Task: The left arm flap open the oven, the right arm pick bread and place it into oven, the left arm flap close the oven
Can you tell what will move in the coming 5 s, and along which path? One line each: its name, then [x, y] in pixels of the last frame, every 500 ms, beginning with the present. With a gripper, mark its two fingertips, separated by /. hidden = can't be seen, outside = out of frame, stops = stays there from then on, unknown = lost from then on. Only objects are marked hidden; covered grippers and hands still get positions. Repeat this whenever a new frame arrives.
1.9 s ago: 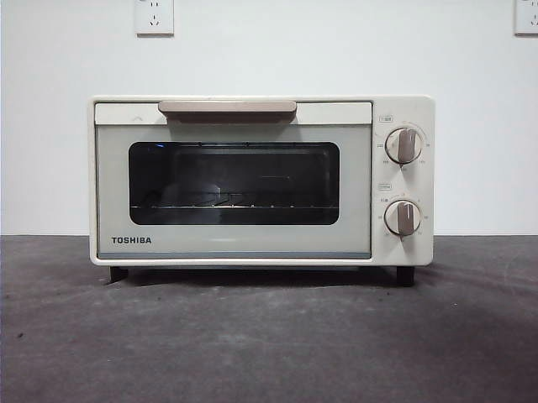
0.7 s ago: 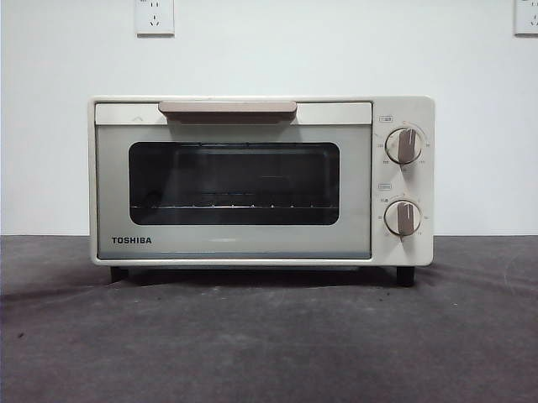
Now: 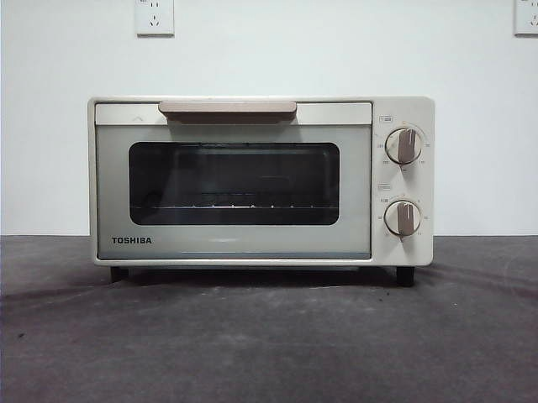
oven door with glass window: [234, 181] [234, 181] [234, 181] [234, 181] [234, 181] [234, 181] [234, 181] [234, 181] [233, 180] [231, 181] [227, 190]
small golden bread loaf: hidden hidden hidden hidden hidden [536, 251] [536, 149] hidden hidden hidden hidden
left gripper: outside outside outside outside outside outside [186, 44]/[194, 35] [213, 92]/[220, 85] [213, 102]/[220, 95] [206, 113]/[214, 107] [192, 142]/[200, 135]

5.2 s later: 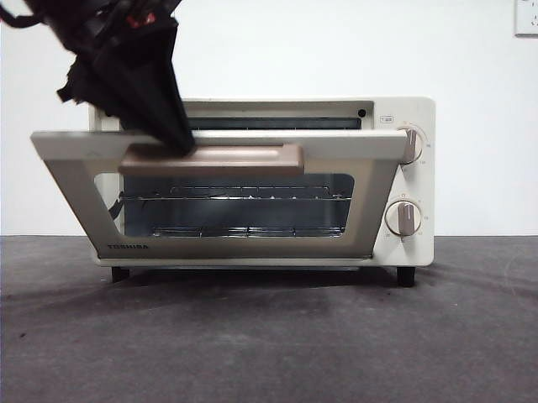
oven door with glass window: [226, 195] [224, 239] [224, 279] stops
small golden bread loaf: hidden hidden hidden [419, 78] [302, 126] [281, 159] [279, 167] [286, 171] [277, 190] stops
left gripper: [185, 155]/[194, 148] [170, 189]/[180, 180] [131, 114]/[143, 103] [65, 18]/[77, 8] outside outside outside outside outside outside [24, 117]/[38, 109]
right gripper: outside outside outside [394, 34]/[433, 55] [295, 88]/[322, 106] [278, 129]/[303, 142] [278, 139]/[301, 152] [280, 142]/[308, 157] [269, 136]/[316, 167] [256, 99]/[310, 139] [408, 12]/[451, 41]

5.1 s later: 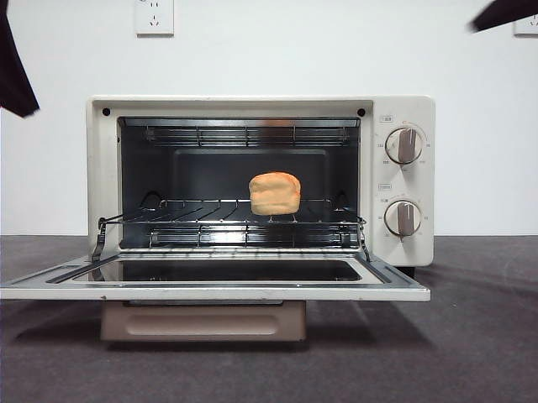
oven door with glass window: [224, 279] [224, 279] [225, 277] [225, 257] [228, 204] [233, 180] stops
small golden bread loaf: [275, 194] [275, 194] [276, 194] [277, 188] [277, 181] [276, 184] stops
left gripper: [24, 117]/[38, 109] outside outside [17, 295]/[24, 287] [71, 215]/[76, 207] [107, 120]/[109, 114] outside outside outside outside outside

